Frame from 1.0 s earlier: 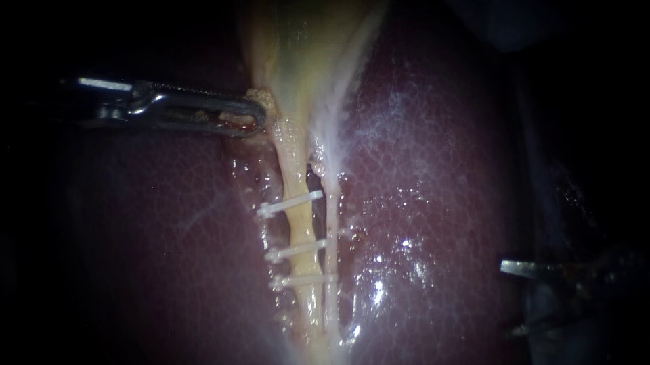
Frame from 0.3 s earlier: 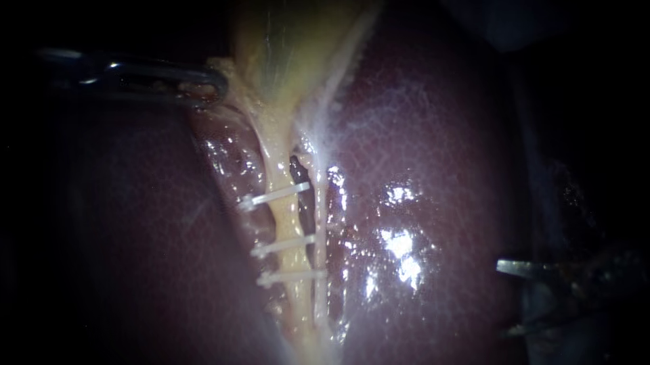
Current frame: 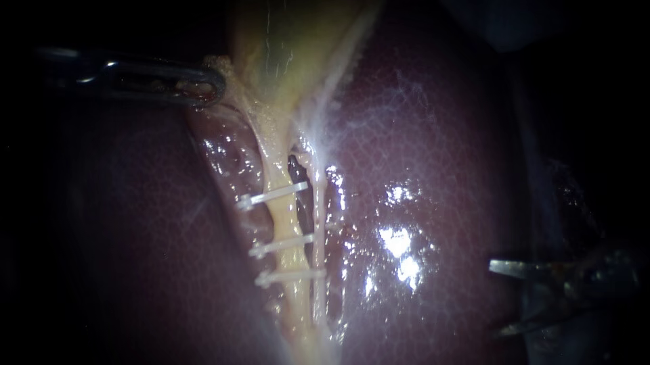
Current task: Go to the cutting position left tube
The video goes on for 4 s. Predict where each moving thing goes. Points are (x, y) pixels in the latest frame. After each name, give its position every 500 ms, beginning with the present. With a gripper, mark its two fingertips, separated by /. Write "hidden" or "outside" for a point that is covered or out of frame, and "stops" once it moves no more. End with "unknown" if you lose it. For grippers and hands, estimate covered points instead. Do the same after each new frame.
yellowish duct tube: (286, 224) (286, 224) (286, 224) (286, 224) (286, 224) (281, 225) (275, 226) (271, 226) (262, 228)
white surgical clip: (273, 195) (272, 195) (272, 195) (272, 195) (272, 195) (268, 195) (263, 196) (261, 197) (252, 197)
white surgical clip: (282, 244) (282, 244) (282, 244) (282, 244) (282, 244) (278, 246) (273, 248) (270, 249) (262, 251)
white surgical clip: (290, 276) (290, 276) (290, 276) (290, 276) (290, 276) (287, 277) (282, 279) (280, 280) (273, 281)
right gripper: (490, 265)/(498, 334) (426, 237)/(437, 310) (361, 201)/(369, 265) (322, 204)/(330, 259) (308, 206)/(311, 249) (288, 209)/(285, 250) (263, 213)/(257, 255) (243, 218)/(242, 258) (206, 222)/(224, 261)

